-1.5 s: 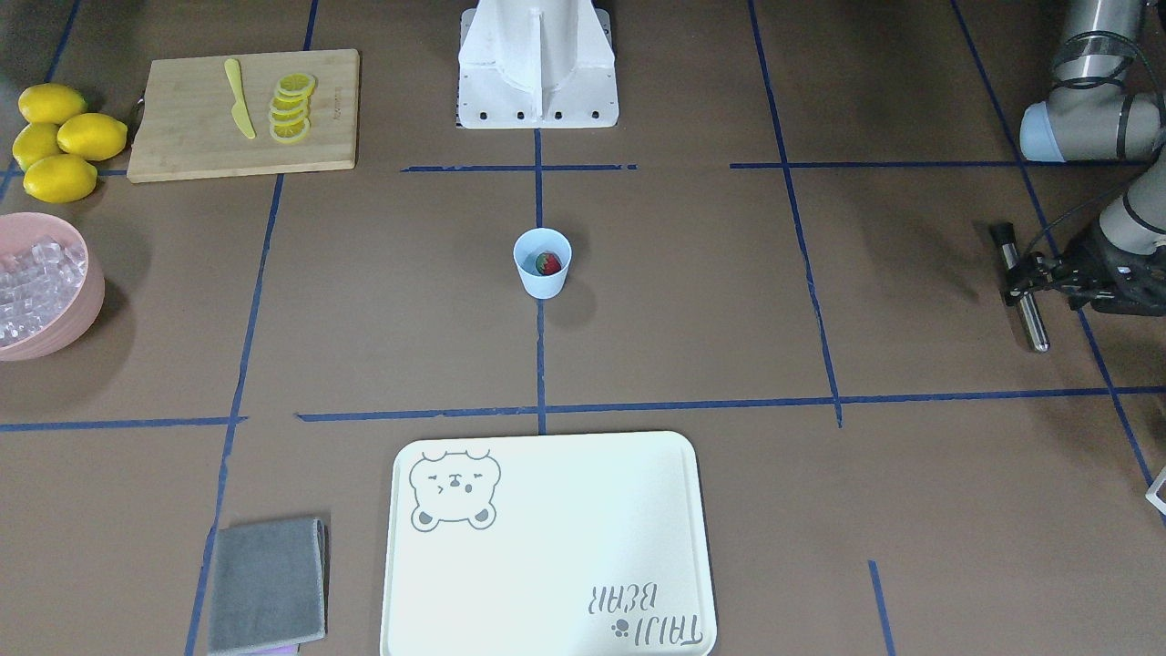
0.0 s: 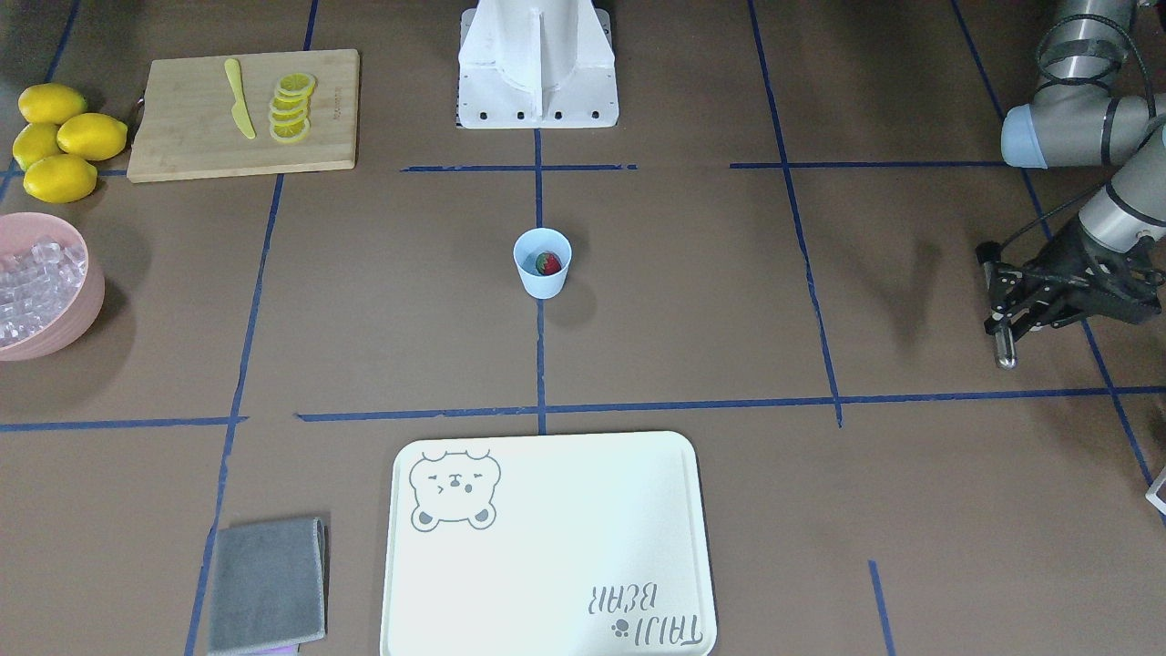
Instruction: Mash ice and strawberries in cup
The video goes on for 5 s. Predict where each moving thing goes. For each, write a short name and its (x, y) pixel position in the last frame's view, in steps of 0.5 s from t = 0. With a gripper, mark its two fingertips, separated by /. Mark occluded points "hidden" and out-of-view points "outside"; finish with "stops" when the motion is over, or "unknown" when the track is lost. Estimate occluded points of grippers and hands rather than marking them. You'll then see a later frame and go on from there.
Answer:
metal muddler with black tip: (997, 304) (839, 276) (680, 247) (571, 197) (557, 197) (543, 197) (530, 198) (532, 211) (532, 213) (525, 202) (517, 190)
robot's left gripper: (1004, 338)/(985, 333) (862, 342)/(844, 327) (675, 274)/(663, 252) (549, 186)/(538, 162) (524, 137)/(514, 116) (524, 172)/(515, 155) (521, 182)/(513, 166) (524, 195)/(516, 179) (524, 198)/(516, 182) (523, 196)/(514, 180) (508, 176)/(497, 159)

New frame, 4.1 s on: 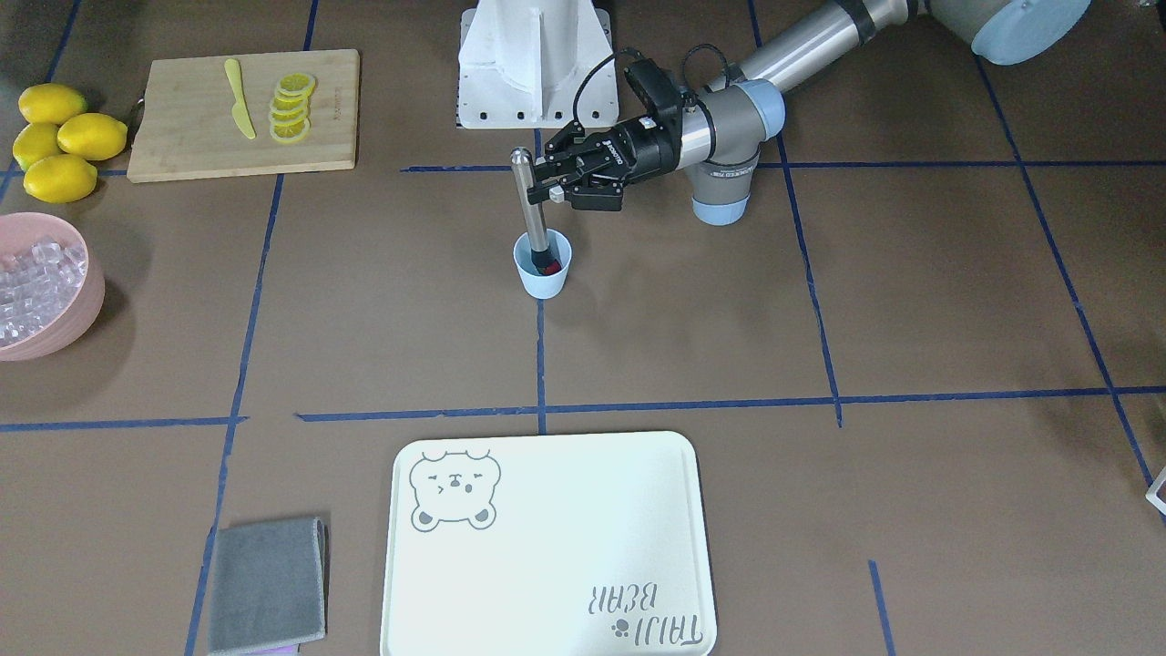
metal muddler with black tip: (532, 213) (524, 201) (516, 189) (554, 208) (608, 236) (661, 265) (814, 257) (970, 248) (1010, 249) (1020, 257) (1026, 266)
robot's left gripper: (524, 197)/(515, 182) (524, 196)/(515, 180) (506, 175)/(495, 159) (512, 204)/(501, 189) (561, 262)/(546, 248) (651, 289)/(633, 279) (805, 296)/(784, 289) (978, 282)/(954, 280) (1025, 281)/(1004, 281) (1039, 297)/(1020, 297) (1041, 302)/(1022, 302)

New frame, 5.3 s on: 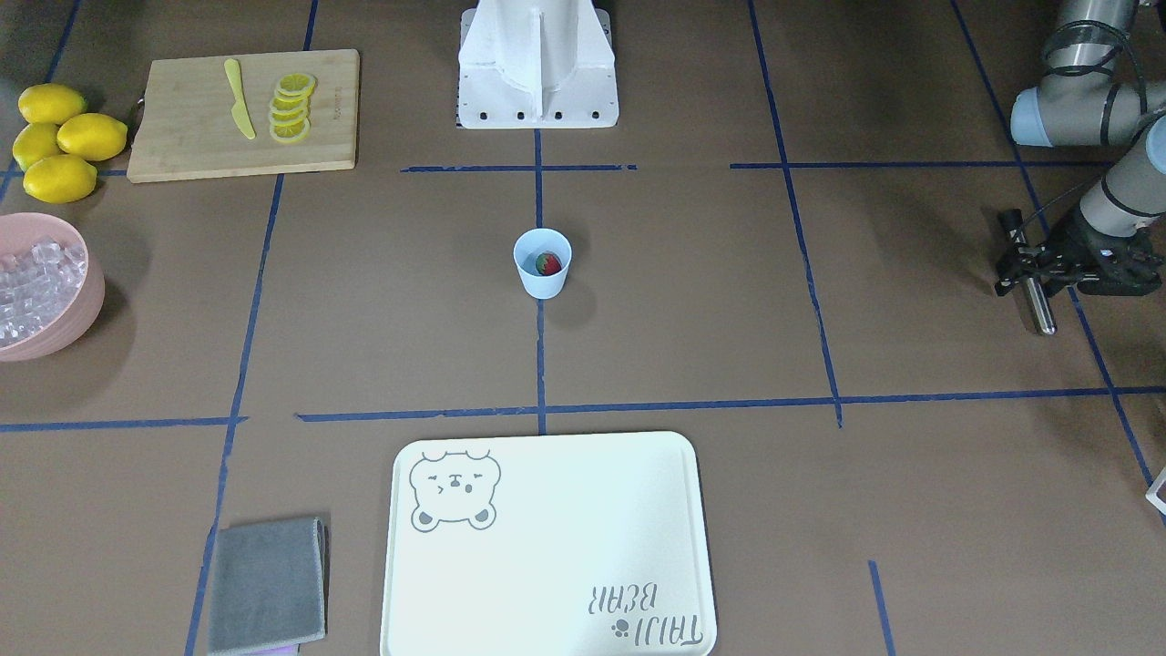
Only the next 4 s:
robot's left gripper: (1040, 294)/(999, 293) (1059, 283)/(1003, 279) outside/(1122, 240) outside outside outside outside outside outside

